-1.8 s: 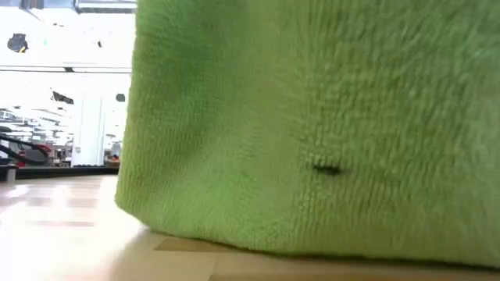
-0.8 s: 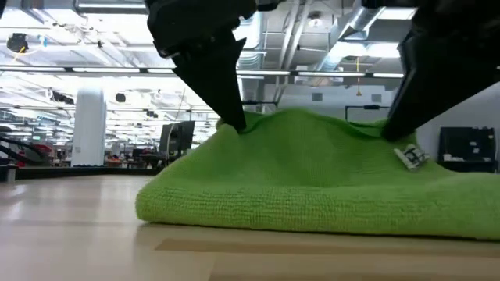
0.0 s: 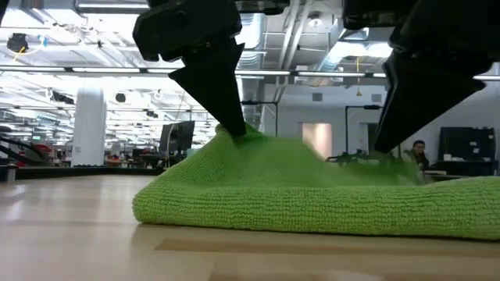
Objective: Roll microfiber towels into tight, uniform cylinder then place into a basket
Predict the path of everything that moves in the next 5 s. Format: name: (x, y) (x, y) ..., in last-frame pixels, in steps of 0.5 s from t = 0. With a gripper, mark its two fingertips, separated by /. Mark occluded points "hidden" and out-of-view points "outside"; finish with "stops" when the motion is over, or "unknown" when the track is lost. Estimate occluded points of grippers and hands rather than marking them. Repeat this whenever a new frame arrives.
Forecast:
green microfiber towel: (316, 192) (320, 203) (320, 203) (320, 203) (320, 203) (320, 203) (320, 205) (320, 206) (320, 207) (316, 203) (266, 195)
robot's left gripper: (240, 129)/(240, 132) (233, 126)/(230, 139) (201, 97)/(184, 105) (193, 47)/(156, 33) (202, 119)/(174, 131) (195, 178)/(167, 207) (205, 194)/(181, 220) (204, 195)/(182, 220) (199, 200)/(172, 226) (175, 226)/(168, 231) (85, 189)/(76, 187)
robot's right gripper: (381, 146)/(379, 142) (376, 152)/(375, 146) outside/(482, 140) outside outside outside outside/(432, 177) outside/(437, 202) outside/(444, 241) (479, 253)/(474, 251) outside

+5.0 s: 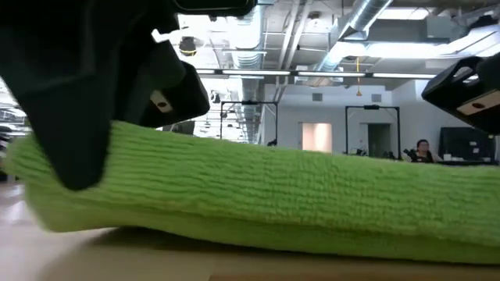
green microfiber towel: (266, 195) (267, 193) (278, 187) (292, 184) (282, 192) (273, 193) (271, 189) (270, 185) (267, 184) (258, 194) (246, 209)
robot's left gripper: (85, 189)/(76, 187) (79, 198)/(76, 196) (60, 173)/(59, 170) (99, 161)/(101, 160) (41, 224)/(43, 223) (12, 242)/(14, 241) (5, 244)/(7, 243) (6, 245)/(8, 243) (5, 244)/(7, 242) stops
robot's right gripper: outside (476, 207)/(473, 207) outside outside/(484, 170) outside/(481, 175) outside outside/(447, 210) (496, 48)/(448, 79) outside outside (439, 107)/(362, 111)

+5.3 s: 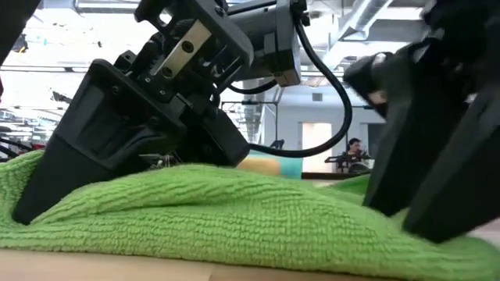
green microfiber towel: (238, 219) (233, 215) (247, 211) (257, 208) (255, 205) (256, 203) (277, 212) (278, 214) (258, 206) stops
robot's left gripper: (2, 245)/(3, 243) (8, 250)/(9, 247) (13, 249)/(5, 226) (101, 149)/(89, 131) outside (113, 185)/(59, 198) (168, 177)/(143, 188) (141, 227)/(117, 232) (82, 244)/(39, 246) (104, 241)/(86, 238) (105, 241)/(87, 238)
robot's right gripper: (417, 212)/(367, 194) (409, 252)/(366, 228) (418, 258)/(373, 232) (427, 264)/(379, 237) (426, 266)/(378, 239) (428, 267)/(380, 239) (440, 274)/(387, 245) outside/(434, 240) outside/(489, 152) outside outside/(371, 119)

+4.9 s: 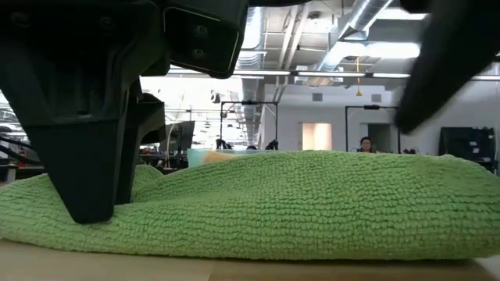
green microfiber towel: (258, 206) (255, 209) (248, 207) (247, 207) (242, 214) (229, 211) (220, 206) (228, 207) (252, 212) (256, 212) (258, 205)
robot's left gripper: (106, 241)/(87, 238) (103, 241)/(83, 239) (99, 242)/(77, 240) (97, 243)/(74, 240) (98, 242)/(73, 241) (130, 214)/(96, 225) (86, 136)/(22, 152) (97, 152)/(33, 180) (106, 221)/(71, 259) (94, 260)/(91, 263) outside
robot's right gripper: outside/(404, 115) outside/(365, 157) outside/(411, 157) outside/(384, 136) (467, 271)/(378, 210) (434, 261)/(399, 235) (428, 258)/(409, 244) (426, 257)/(410, 246) (451, 266)/(430, 253) (471, 277)/(444, 261) outside/(476, 237)

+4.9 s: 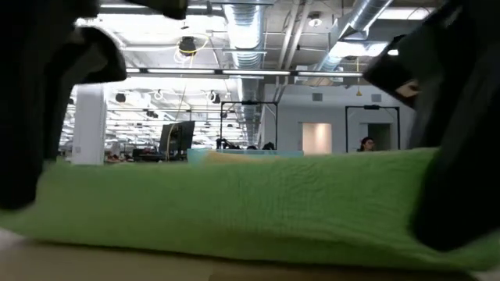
green microfiber towel: (254, 207) (273, 199) (293, 192) (287, 192) (272, 199) (270, 207) (272, 185) (273, 176) (271, 192) (264, 208) (260, 213)
robot's left gripper: outside (42, 146)/(42, 146) (164, 139)/(165, 139) (158, 173)/(158, 173) (133, 203)/(134, 203) (130, 206)/(131, 206) (124, 206)/(125, 206) (124, 206)/(125, 206) (121, 205)/(122, 204) (122, 206)/(122, 205) (122, 216)/(125, 209)
robot's right gripper: (486, 254)/(459, 243) outside outside/(475, 201) (363, 160)/(352, 166) (361, 154)/(345, 163) (414, 225)/(369, 218) outside/(485, 65) (389, 4)/(314, 26) (371, 128)/(320, 124) outside/(362, 237) outside/(367, 251)

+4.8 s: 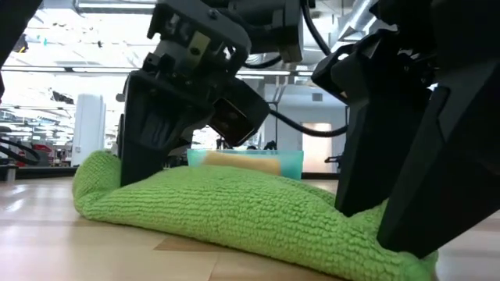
green microfiber towel: (258, 214) (263, 213) (266, 212) (267, 211) (267, 211) (279, 213) (287, 217) (287, 213) (291, 201) (296, 190) (297, 188)
robot's left gripper: (129, 215)/(131, 212) (119, 217)/(116, 206) (130, 143)/(123, 136) (116, 82)/(71, 76) (140, 169)/(109, 180) (168, 190)/(149, 198) (182, 200)/(174, 201) (146, 224)/(145, 223) (112, 233)/(110, 232) stops
robot's right gripper: outside/(365, 247) outside/(368, 252) outside/(370, 253) outside/(370, 254) outside/(371, 256) outside/(373, 256) outside/(389, 243) outside/(414, 231) outside outside outside/(498, 5)

